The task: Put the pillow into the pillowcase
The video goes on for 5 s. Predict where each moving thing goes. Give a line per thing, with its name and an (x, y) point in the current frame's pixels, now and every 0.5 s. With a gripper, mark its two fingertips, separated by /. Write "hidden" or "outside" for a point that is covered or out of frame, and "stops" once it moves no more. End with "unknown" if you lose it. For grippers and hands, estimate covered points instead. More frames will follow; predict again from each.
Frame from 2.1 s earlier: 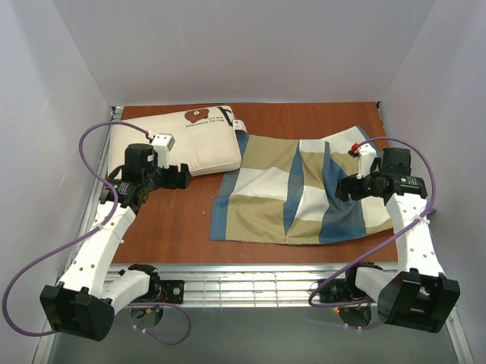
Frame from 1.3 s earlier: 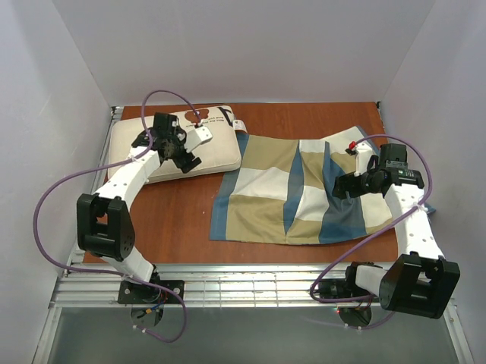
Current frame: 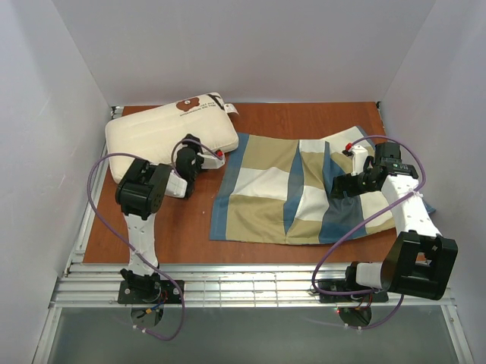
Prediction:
cream pillow with bear print: (172, 135) (168, 130) (174, 153) (175, 168) (172, 176) (172, 175) (172, 177) (185, 165) (197, 152) (226, 185) (233, 174)
blue, tan and white checked pillowcase: (307, 190) (307, 190) (307, 190) (303, 186) (296, 180) (296, 180) (297, 180) (296, 180) (295, 179) (295, 177) (299, 172)
left gripper: (201, 147)/(205, 162) (203, 143)/(207, 155) (195, 160)/(198, 175) (189, 173)/(192, 189) (185, 180)/(188, 196) (185, 179)/(188, 195) (185, 180)/(188, 196) (189, 172)/(194, 188) (194, 164)/(199, 180) (226, 199)/(220, 218) (244, 191)/(241, 209)
right gripper: (334, 178)/(332, 196) (334, 178)/(332, 196) (319, 164)/(317, 184) (295, 151)/(295, 170) (272, 139)/(275, 156) (273, 162)/(279, 177) (278, 168)/(283, 180) (286, 165)/(289, 174) (295, 161)/(294, 168) stops

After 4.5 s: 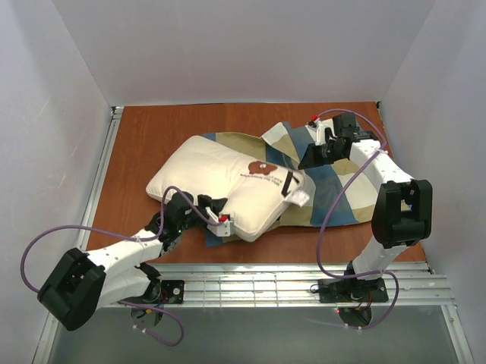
cream pillow with bear print: (226, 185) (233, 174) (239, 165) (245, 160) (247, 158) (251, 151) (253, 146) (253, 146) (252, 146) (252, 147) (248, 149)
blue, tan and white checked pillowcase: (295, 177) (299, 172) (303, 166) (307, 159) (310, 158) (315, 150) (318, 145) (316, 145) (314, 145) (314, 148) (309, 158)
left gripper: (226, 199)/(220, 218) (244, 191)/(241, 209) (260, 182)/(260, 199) (267, 169)/(269, 185) (267, 166)/(269, 183) (277, 159)/(278, 174) (283, 154)/(284, 169) (282, 155)/(282, 169) (281, 155)/(281, 170) (279, 155)/(278, 171) (270, 156)/(265, 171)
right gripper: (300, 163)/(298, 169) (297, 163)/(296, 170) (298, 165)/(297, 171) (320, 172)/(318, 180) (308, 171)/(305, 185) (303, 179)/(300, 189) (300, 180)/(298, 187) (304, 169)/(302, 175) (307, 158)/(306, 163) (305, 153)/(304, 158) (297, 164)/(295, 169)

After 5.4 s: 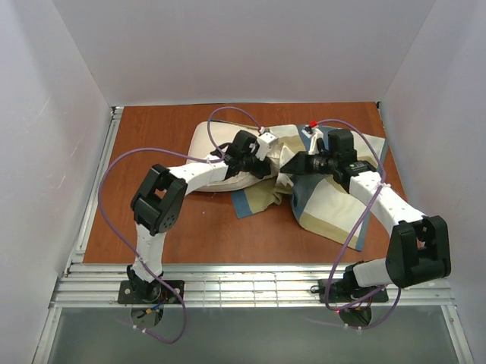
cream pillow with bear print: (248, 153) (237, 164) (233, 167) (236, 160) (245, 152) (253, 153) stops
blue, tan and white checked pillowcase: (311, 174) (306, 172) (303, 170) (302, 166) (306, 162) (308, 154) stops
left gripper: (270, 162)/(264, 177) (210, 154)/(212, 173) (211, 173)/(213, 190) (246, 186)/(243, 203) (260, 156)/(254, 173) (267, 151)/(262, 168) (264, 147)/(264, 165) (262, 144)/(264, 163) stops
right gripper: (282, 167)/(279, 171) (288, 185)/(285, 190) (286, 177)/(283, 184) (279, 166)/(277, 172) (269, 163)/(267, 169) (286, 187)/(283, 193) (289, 176)/(286, 183) (286, 168)/(284, 175) (307, 156)/(305, 164) (295, 184)/(291, 191) (292, 171)/(289, 177)

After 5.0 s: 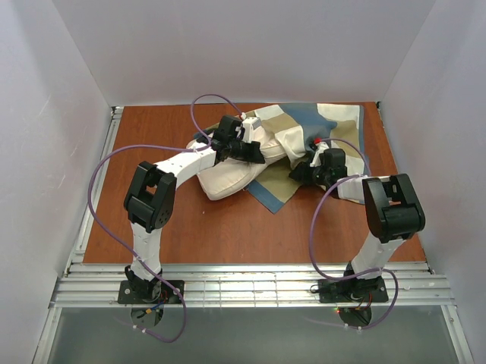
cream pillow with bear print: (254, 152) (257, 156) (255, 161) (248, 171) (248, 171) (248, 171) (249, 169) (255, 168) (261, 167) (267, 166) (264, 160)
blue, tan and white checked pillowcase: (308, 151) (311, 158) (306, 160) (308, 177) (308, 177) (308, 177) (310, 176) (308, 169) (307, 161) (305, 154) (296, 148)
left gripper: (260, 143)/(265, 163) (264, 145)/(271, 167) (254, 155)/(260, 174) (222, 155)/(232, 173) (188, 146)/(198, 165) (191, 146)/(203, 165) (191, 147)/(204, 164) (212, 162)/(221, 180) (233, 177)/(239, 197) (254, 193)/(257, 213) (271, 200)/(269, 216)
right gripper: (292, 171)/(289, 177) (277, 182)/(274, 187) (276, 199)/(275, 209) (270, 144)/(269, 162) (257, 123)/(264, 140) (248, 126)/(256, 140) (251, 126)/(257, 136) (276, 143)/(278, 156) (301, 160)/(298, 175) (326, 177)/(318, 194) (325, 157)/(317, 173)

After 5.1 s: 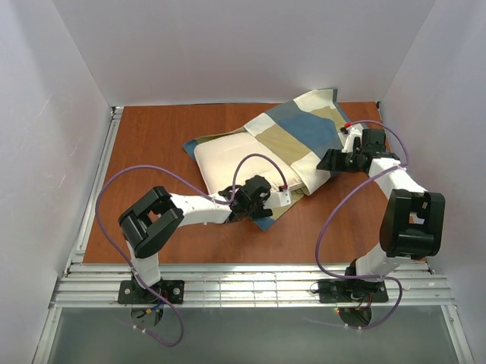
cream pillow with bear print: (264, 159) (266, 157) (271, 155) (274, 156) (272, 158) (270, 160) (275, 156) (284, 149) (282, 154) (280, 167) (279, 175)
blue, tan and white checked pillowcase: (295, 147) (298, 145) (303, 142) (304, 143) (305, 144) (305, 146) (311, 150) (323, 160) (321, 165) (319, 173) (317, 178)
left gripper: (274, 202)/(271, 217) (279, 193)/(274, 208) (285, 178)/(278, 192) (288, 173)/(282, 188) (290, 176)/(286, 192) (291, 180)/(289, 196) (289, 165)/(284, 182) (286, 136)/(282, 157) (272, 138)/(272, 159) (232, 139)/(241, 159) (211, 144)/(224, 163)
right gripper: (324, 153)/(317, 168) (324, 163)/(315, 177) (321, 181)/(312, 191) (313, 184)/(306, 191) (312, 178)/(306, 185) (311, 173)/(305, 180) (304, 177)/(299, 182) (278, 174)/(274, 180) (274, 175)/(271, 181) (272, 154)/(279, 163) (265, 138)/(275, 149)

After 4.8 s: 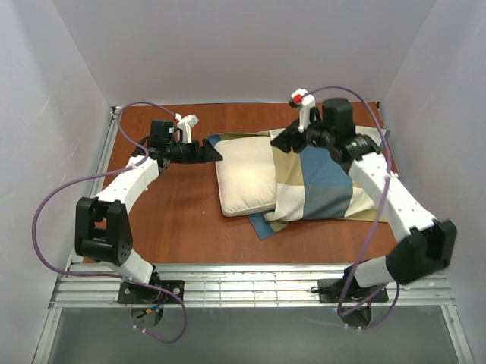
cream pillow with bear print: (279, 175) (279, 175) (279, 175) (287, 168) (295, 160) (298, 172) (298, 172) (298, 172) (304, 162) (306, 150) (304, 146)
blue, tan and white checked pillowcase: (317, 178) (317, 178) (317, 178) (322, 162) (327, 145) (311, 159) (311, 157) (311, 157) (314, 153) stops
left gripper: (209, 140)/(222, 159) (214, 149)/(226, 169) (216, 151)/(228, 171) (230, 152)/(242, 170) (245, 154)/(257, 168) (235, 166)/(248, 180) (265, 199)/(272, 216) (288, 207)/(278, 229) (298, 186)/(299, 200) (296, 163)/(301, 180) (296, 155)/(302, 171)
right gripper: (271, 141)/(284, 152) (255, 133)/(260, 145) (260, 128)/(268, 140) (250, 129)/(257, 137) (241, 129)/(247, 133) (243, 137)/(250, 141) (317, 178)/(314, 196) (341, 194)/(339, 217) (341, 188)/(336, 206) (332, 188)/(327, 197) (325, 180)/(320, 187)

